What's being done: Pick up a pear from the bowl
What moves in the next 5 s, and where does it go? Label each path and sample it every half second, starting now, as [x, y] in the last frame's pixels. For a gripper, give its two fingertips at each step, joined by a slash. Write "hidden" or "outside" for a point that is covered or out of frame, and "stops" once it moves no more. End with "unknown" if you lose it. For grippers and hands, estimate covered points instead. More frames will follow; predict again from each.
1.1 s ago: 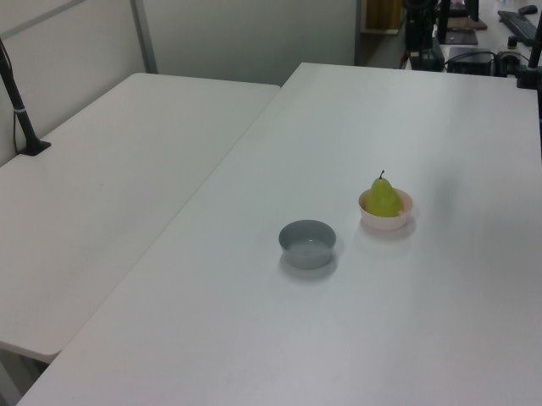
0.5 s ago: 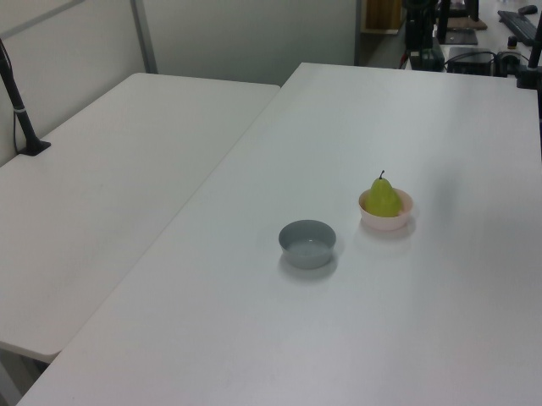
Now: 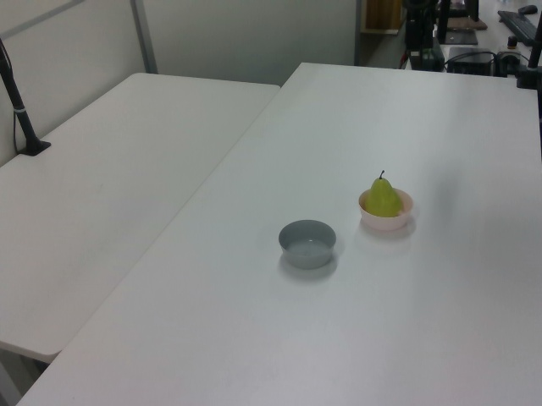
gripper: [428, 49]/[418, 66] [429, 48]/[419, 65] [430, 44]/[420, 60] [425, 49]/[417, 66] [400, 76]/[400, 96] [390, 120]/[396, 143] [390, 143]/[396, 166] [384, 179]/[391, 200] [387, 190]/[394, 210] [383, 194]/[390, 213] [384, 188]/[390, 205]

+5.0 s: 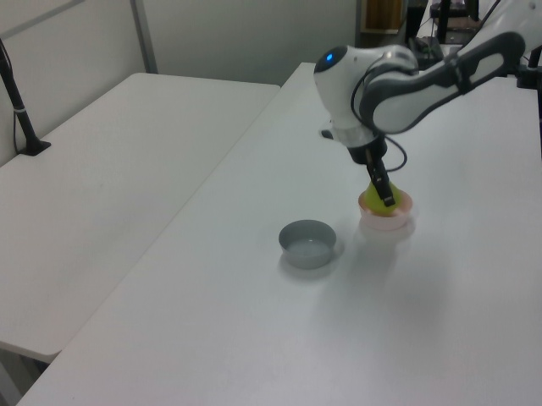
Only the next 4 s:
green pear: [382, 195] [394, 153] [402, 119] [408, 104] [392, 137] [390, 151] [389, 156] stops
gripper: [384, 188]/[390, 205] [399, 144]/[405, 159] [408, 109]/[410, 122] [413, 97]/[413, 108] [396, 136]/[396, 149] [392, 151]/[393, 164] [387, 133]/[387, 151] [410, 76]/[408, 92] [420, 67]/[418, 83]

